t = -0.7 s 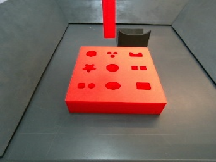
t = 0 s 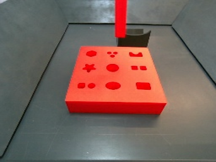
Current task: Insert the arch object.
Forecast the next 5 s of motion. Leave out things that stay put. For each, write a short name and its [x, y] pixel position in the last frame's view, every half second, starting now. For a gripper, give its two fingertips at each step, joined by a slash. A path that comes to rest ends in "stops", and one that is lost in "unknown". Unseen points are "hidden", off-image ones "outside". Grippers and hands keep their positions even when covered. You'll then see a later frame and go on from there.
red arch peg: [121, 15] [126, 18] [132, 21] [137, 24] [141, 24] [143, 24] [141, 29] [140, 29] [140, 29] [142, 30] [142, 33]
robot gripper: outside outside outside [145, 11]/[139, 7] [146, 12]/[143, 8] [146, 13]/[145, 9] [144, 18]/[143, 13] [143, 18]/[142, 13] [144, 18]/[142, 14] [146, 18]/[144, 14] [146, 23]/[143, 19]

